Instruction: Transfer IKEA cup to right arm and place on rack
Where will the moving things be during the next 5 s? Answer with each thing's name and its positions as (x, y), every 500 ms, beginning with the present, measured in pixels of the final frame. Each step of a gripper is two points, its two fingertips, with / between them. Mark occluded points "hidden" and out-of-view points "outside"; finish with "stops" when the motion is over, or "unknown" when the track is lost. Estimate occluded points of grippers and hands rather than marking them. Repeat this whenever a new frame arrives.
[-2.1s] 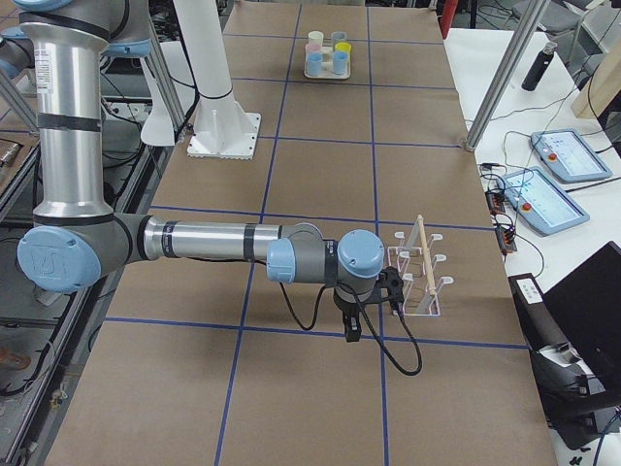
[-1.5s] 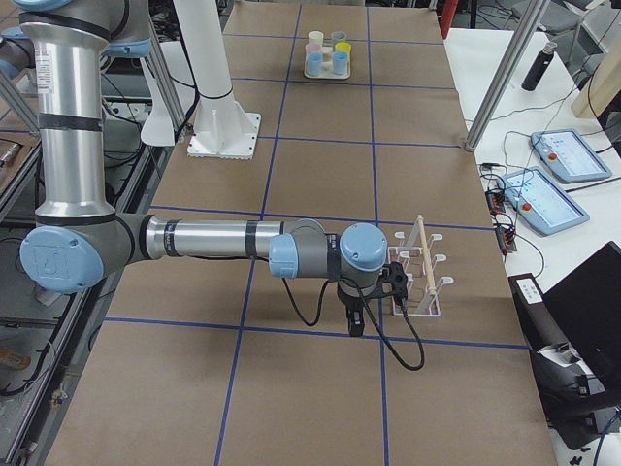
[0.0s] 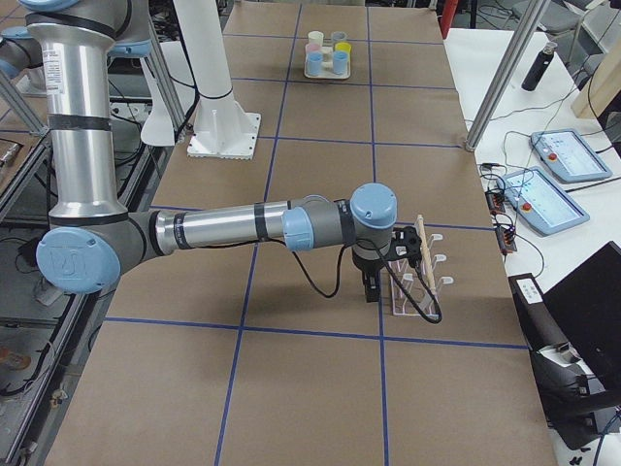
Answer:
white cup: (315, 40) (315, 40) (315, 40) (315, 40) (315, 40) (315, 40) (315, 40) (314, 40) (314, 41) (319, 30) (326, 18)
robot's left gripper: outside outside outside/(349, 1) (333, 7)/(334, 13) (317, 18)/(318, 24) (313, 24)/(314, 30) (312, 29)/(312, 33) (312, 33)/(312, 37) (313, 36)/(313, 38) (308, 28)/(308, 28) (313, 15)/(313, 15)
robot's right gripper: (365, 263)/(370, 296) (356, 283)/(360, 316) (359, 273)/(364, 306) (368, 257)/(370, 290) (369, 237)/(371, 268) (369, 233)/(371, 263) stops

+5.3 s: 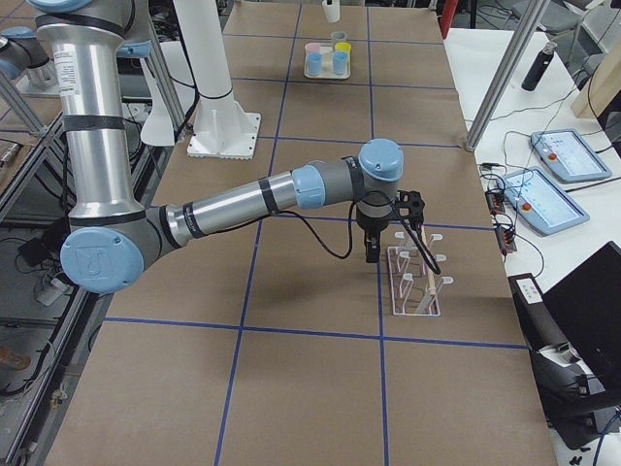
white cup: (331, 11) (349, 23) (368, 35) (381, 49) (384, 59) (379, 57) (378, 57) (382, 61) (380, 62) (375, 63) (372, 63)
robot's left gripper: (328, 5)/(329, 5) (354, 1)/(355, 1) (366, 21)/(367, 21) (375, 52)/(375, 52) (381, 64)/(381, 63) (376, 65)/(376, 65) (372, 65)/(372, 64) (371, 66)/(372, 65) (370, 66)/(371, 65) (366, 69)/(367, 68) (362, 69)/(363, 69)
robot's right gripper: (368, 229)/(370, 259) (375, 214)/(378, 243) (391, 176)/(395, 203) (401, 143)/(403, 170) (398, 112)/(395, 141) (390, 85)/(383, 114) (390, 59)/(379, 88) (382, 55)/(371, 82) stops

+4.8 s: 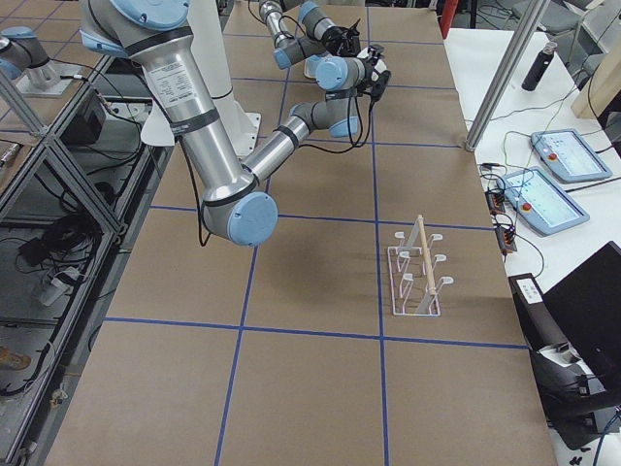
white cup: (373, 63) (372, 63) (372, 63) (385, 82) (412, 121) (439, 160) (450, 197) (460, 234) (469, 270) (463, 280) (454, 285)
robot's left gripper: (363, 70)/(363, 69) (362, 70)/(362, 69) (361, 74)/(364, 69) (357, 78)/(369, 56) (363, 78)/(374, 56) (378, 72)/(388, 57) (386, 49)/(396, 45) (380, 34)/(388, 39) stops
robot's right gripper: (381, 57)/(369, 83) (380, 58)/(369, 84) (379, 60)/(370, 80) (389, 62)/(380, 83) (416, 98)/(408, 120) (445, 151)/(440, 174) (471, 215)/(471, 235) (483, 257)/(483, 276) (481, 263)/(482, 282) (471, 268)/(471, 287) (461, 269)/(462, 288)

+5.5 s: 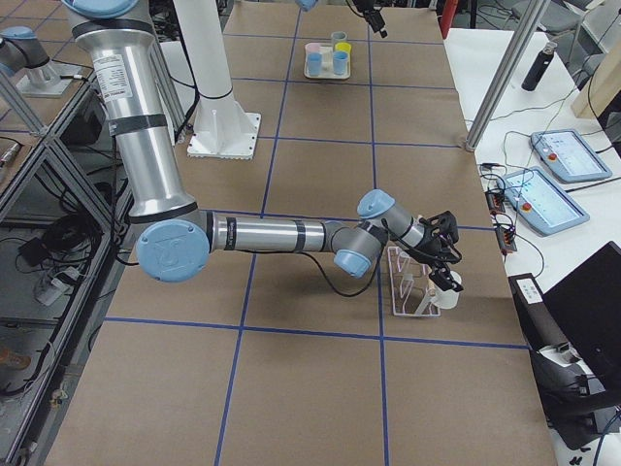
grey cup: (339, 40) (339, 40) (339, 40) (339, 40) (339, 40) (339, 40) (339, 40) (339, 40) (339, 38) (339, 37) (348, 29)
robot's left gripper: (378, 31)/(385, 36) (376, 28)/(382, 34) (362, 21)/(364, 32) (339, 21)/(338, 33) (335, 14)/(334, 23) (343, 16)/(343, 25) (346, 23)/(347, 31) (342, 27)/(343, 34) (339, 32)/(340, 39) (337, 35)/(337, 36) (343, 19)/(343, 19)
robot's right gripper: (457, 264)/(460, 289) (463, 249)/(471, 279) (441, 183)/(443, 215) (406, 141)/(403, 170) (386, 122)/(382, 149) (380, 115)/(376, 142) stops

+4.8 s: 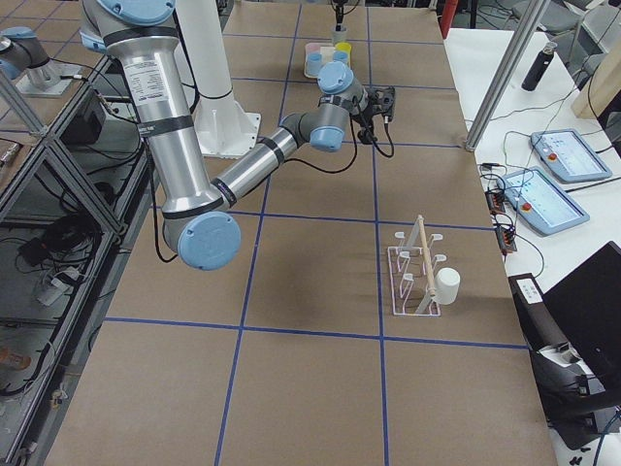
grey cup: (339, 36) (359, 22) (379, 8) (385, 26) (389, 37) (388, 37) (387, 37) (376, 48) (364, 60) stops
robot's left gripper: (338, 30)/(338, 30) (351, 6)/(351, 6) (376, 2)/(376, 2) (386, 23)/(386, 23) (381, 36)/(382, 36) (381, 40)/(381, 39) (381, 41)/(381, 40) (368, 54)/(368, 53) (355, 64)/(355, 63) stops
robot's right gripper: (378, 112)/(375, 139) (378, 109)/(374, 136) (376, 106)/(372, 134) (379, 95)/(371, 123) (376, 74)/(366, 102) (360, 50)/(350, 76) (361, 45)/(351, 71) (365, 45)/(354, 70) (369, 47)/(359, 72) stops

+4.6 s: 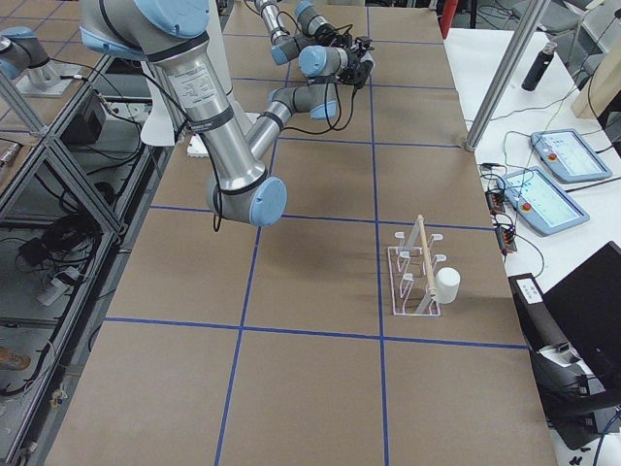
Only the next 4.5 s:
grey cup: (360, 61) (360, 61) (364, 63) (374, 68) (404, 90) (431, 128) (454, 180) (463, 218) (459, 244) (455, 250)
robot's left gripper: (352, 64)/(352, 64) (351, 62)/(352, 61) (350, 66)/(354, 61) (343, 70)/(358, 50) (344, 72)/(357, 51) (349, 77)/(358, 61) (354, 70)/(362, 64) (362, 50)/(369, 51) stops
robot's right gripper: (371, 49)/(360, 74) (372, 51)/(361, 75) (374, 55)/(365, 73) (383, 57)/(373, 75) (411, 77)/(405, 98) (447, 114)/(443, 135) (472, 171)/(468, 187) (485, 215)/(483, 230) (475, 235)/(474, 251) (469, 242)/(468, 258)

